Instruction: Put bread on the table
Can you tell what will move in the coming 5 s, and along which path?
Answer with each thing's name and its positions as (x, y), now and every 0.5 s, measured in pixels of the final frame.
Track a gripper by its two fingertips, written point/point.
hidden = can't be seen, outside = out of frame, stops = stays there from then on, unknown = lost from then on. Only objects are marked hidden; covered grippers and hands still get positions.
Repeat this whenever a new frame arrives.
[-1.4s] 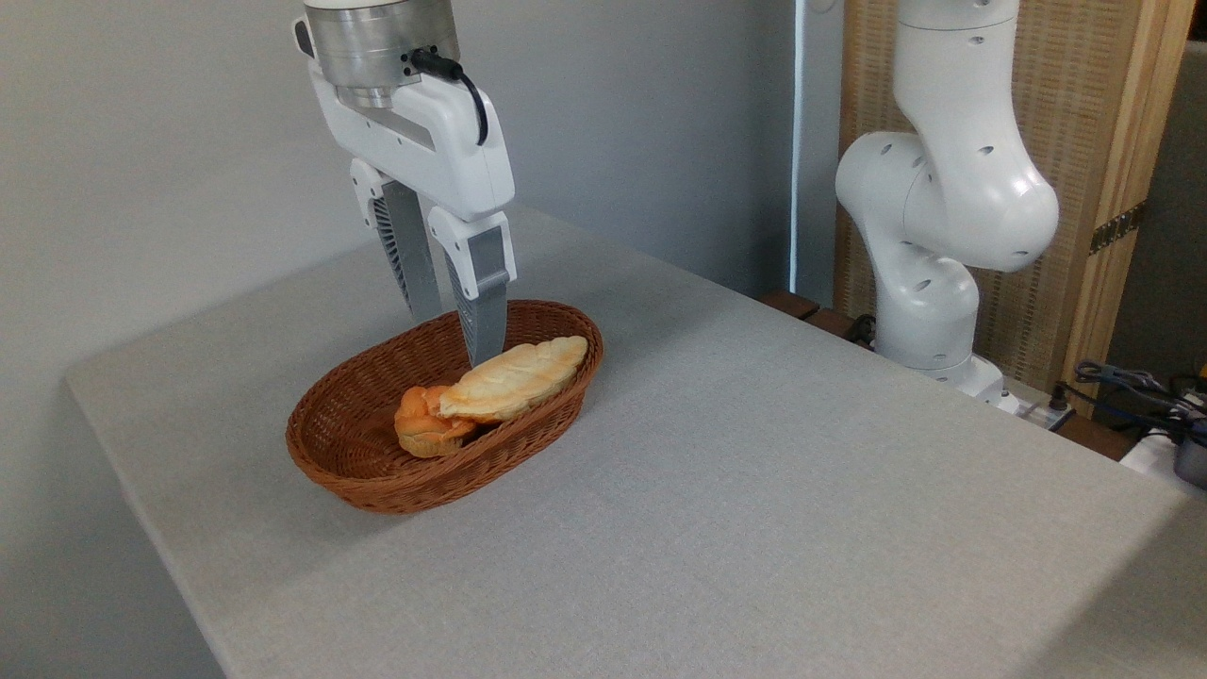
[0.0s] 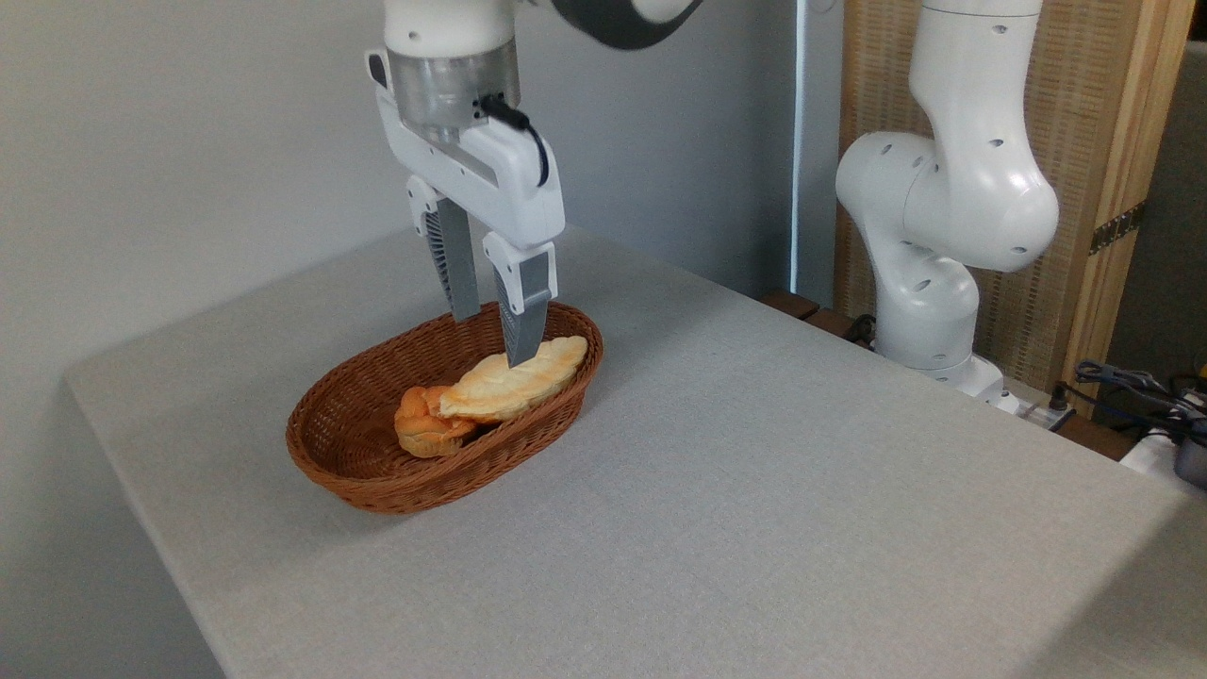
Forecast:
long braided bread loaf: (513, 381) (513, 381) (517, 383) (521, 387) (521, 387) (519, 383) (490, 373) (533, 369) (578, 475) (637, 585) (664, 611)
robot gripper: (464, 321)/(519, 366) (475, 334)/(522, 375) (471, 353)/(513, 394) (488, 372)/(522, 407) (488, 372)/(521, 407) (496, 377)/(515, 400) (470, 362)/(487, 381) (510, 354)/(527, 373) (533, 353)/(562, 382) (531, 348)/(572, 389) (505, 337)/(553, 381)

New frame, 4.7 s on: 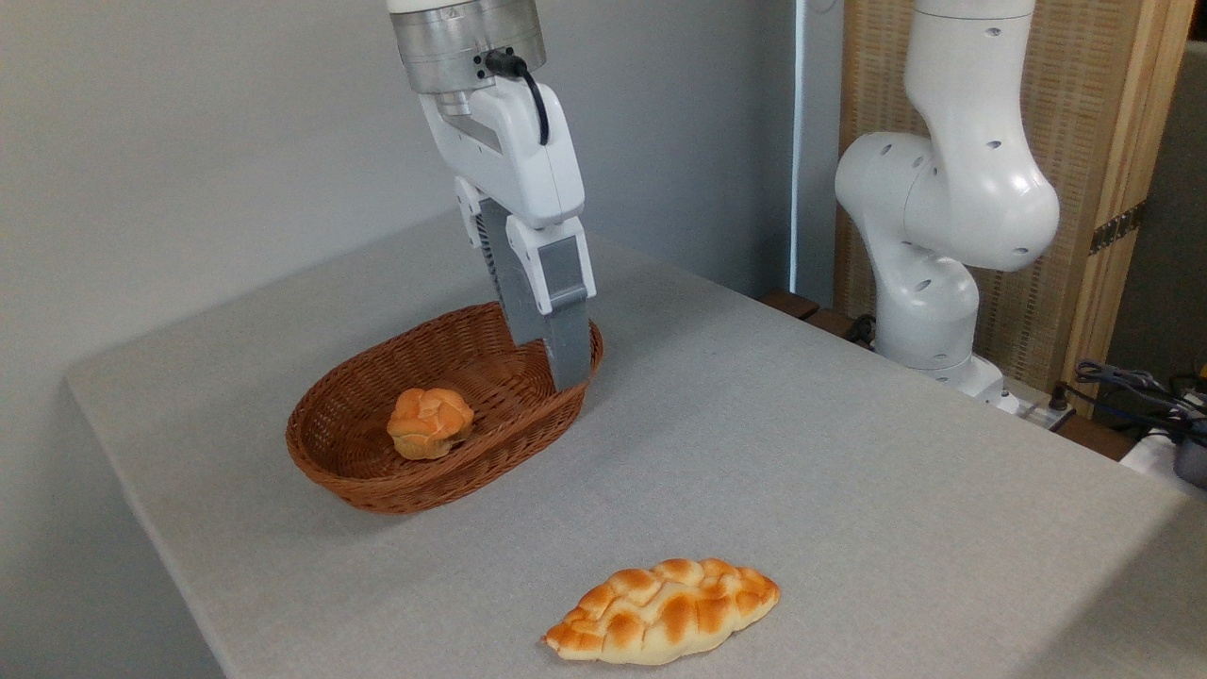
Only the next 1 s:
robot gripper: (526, 343)/(570, 389) (490, 333)/(542, 376) (454, 323)/(515, 363)

